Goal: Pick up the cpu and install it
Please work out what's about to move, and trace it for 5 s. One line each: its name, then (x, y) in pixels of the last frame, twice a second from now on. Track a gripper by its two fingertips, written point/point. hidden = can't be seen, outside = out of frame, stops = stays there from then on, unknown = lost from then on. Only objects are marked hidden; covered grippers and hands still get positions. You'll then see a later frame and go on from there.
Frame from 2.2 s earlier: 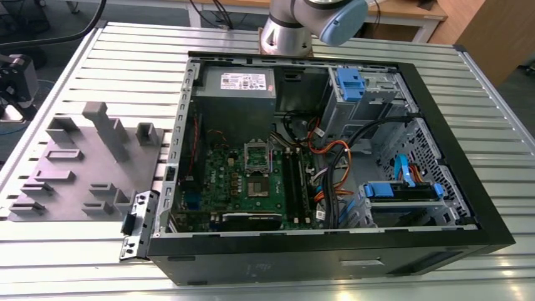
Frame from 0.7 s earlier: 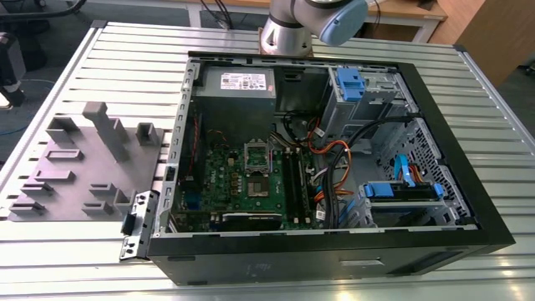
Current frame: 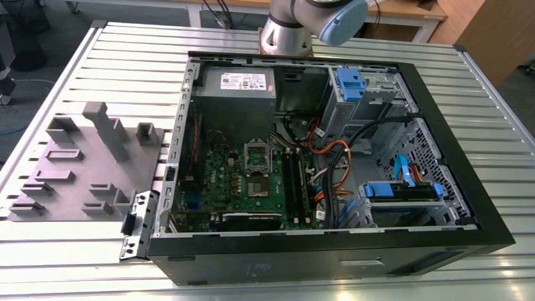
gripper: (11, 101)/outside (11, 101)/outside (16, 101)/outside (19, 101)/outside (20, 101)/outside (21, 101)/outside (23, 101)/outside (24, 101)/outside (27, 101)/outside (29, 101)/outside (31, 101)/(1, 102)

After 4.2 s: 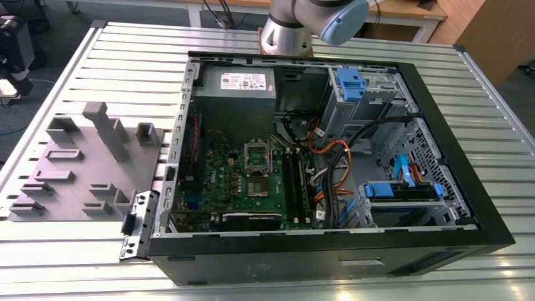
silver square CPU: (6, 89) (8, 89) (10, 89) (11, 89) (12, 89) (14, 89) (15, 89) (16, 89) (20, 89) (25, 89) (32, 89)
gripper: (28, 101)/outside (30, 101)/(0, 102) (32, 101)/(2, 102) (33, 101)/(3, 102) (36, 101)/(6, 102) (37, 101)/(7, 102) (37, 101)/(7, 102) (38, 101)/(8, 102) (41, 101)/(11, 102) (47, 101)/(18, 102) (52, 101)/(22, 102)

